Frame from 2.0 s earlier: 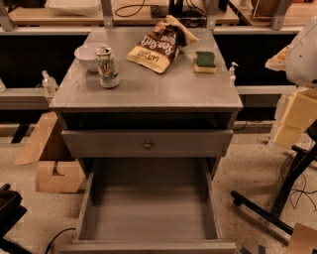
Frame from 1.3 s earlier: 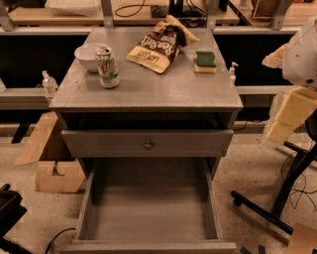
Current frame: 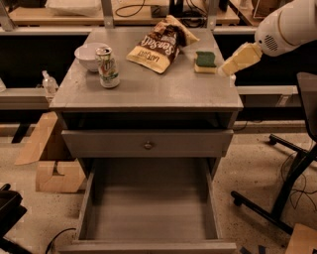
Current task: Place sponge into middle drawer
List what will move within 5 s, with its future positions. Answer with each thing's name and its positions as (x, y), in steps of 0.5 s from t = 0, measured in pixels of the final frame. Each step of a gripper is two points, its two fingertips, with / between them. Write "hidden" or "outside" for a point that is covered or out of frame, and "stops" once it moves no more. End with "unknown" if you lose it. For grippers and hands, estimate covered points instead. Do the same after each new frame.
green and yellow sponge: (205, 62) (205, 62) (205, 62) (205, 62) (205, 62) (205, 62) (205, 62) (208, 61) (212, 60) (210, 58) (212, 48)
robot gripper: (220, 73)/(259, 34) (214, 73)/(252, 37) (207, 70)/(244, 41) (199, 67)/(234, 45) (191, 63)/(224, 49) (189, 61)/(221, 52) (191, 65)/(220, 59) (195, 64)/(217, 59) (204, 62)/(214, 58) (201, 60)/(211, 56) (204, 52)/(214, 46)

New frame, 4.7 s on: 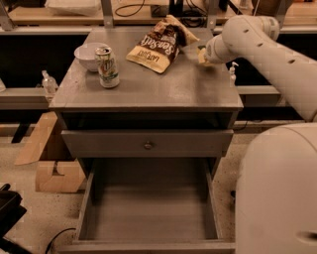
green and yellow sponge: (208, 56) (213, 45) (221, 39) (225, 38) (220, 42) (216, 46) (203, 76) (189, 111) (181, 133) (172, 152) (163, 172)
robot gripper: (200, 58)/(210, 54) (207, 49)/(217, 43) (216, 46)/(225, 37) (222, 48)/(230, 37) (218, 53)/(226, 41) (213, 59)/(222, 46) (201, 92)/(211, 76) (188, 129)/(201, 111) (182, 150)/(195, 131) (173, 169)/(184, 150) (164, 187)/(174, 168)

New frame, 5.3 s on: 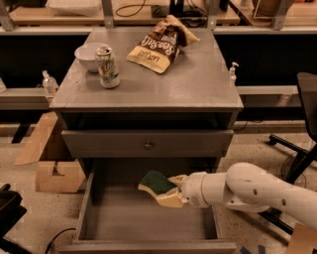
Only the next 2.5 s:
green and yellow sponge: (157, 185) (150, 195) (143, 206) (142, 207) (144, 216) (146, 224)
robot gripper: (158, 200)/(167, 181) (151, 208)/(159, 191) (144, 217)/(151, 202) (143, 218)/(151, 203) (141, 224)/(156, 199) (139, 230)/(160, 194)

